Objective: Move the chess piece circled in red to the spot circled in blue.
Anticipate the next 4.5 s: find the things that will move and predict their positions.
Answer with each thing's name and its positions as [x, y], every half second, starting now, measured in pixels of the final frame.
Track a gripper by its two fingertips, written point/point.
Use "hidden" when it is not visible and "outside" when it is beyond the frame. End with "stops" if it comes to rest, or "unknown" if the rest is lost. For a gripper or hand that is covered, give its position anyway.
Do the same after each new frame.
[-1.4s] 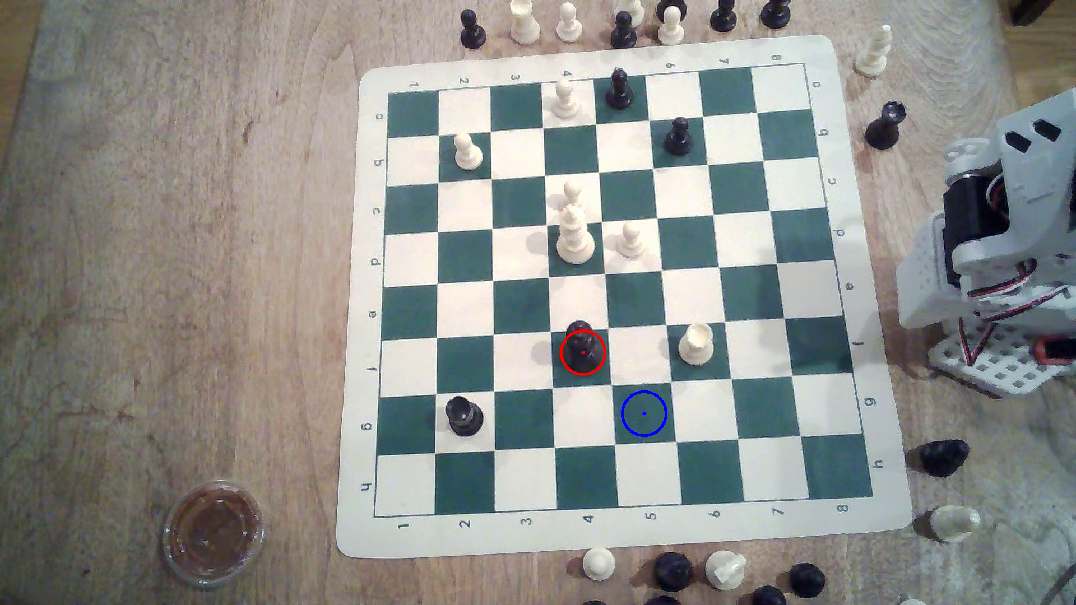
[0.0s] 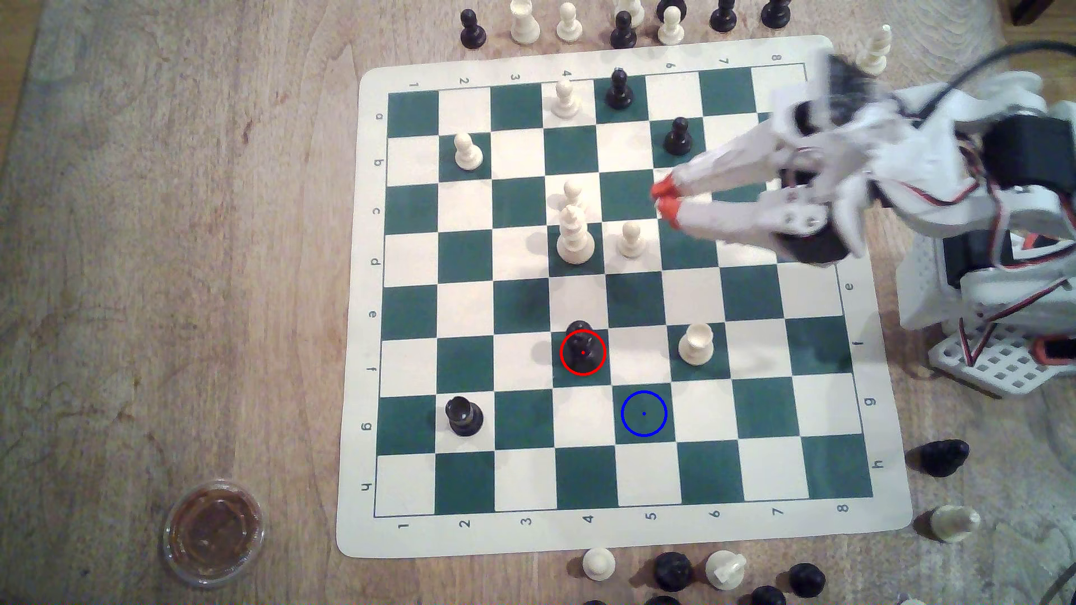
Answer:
black chess king: [582, 346] [582, 346] [582, 346] [582, 346] [582, 346] [582, 346] [584, 344] [586, 341] [631, 397] [642, 410]
gripper: [653, 208]/[653, 209] [627, 248]/[627, 264] [603, 303]/[601, 344] [584, 314]/[582, 355] [577, 320]/[575, 355] [569, 329]/[568, 362] [566, 333]/[565, 349] [572, 323]/[572, 338] [621, 404]/[625, 419] [623, 406]/[626, 421]

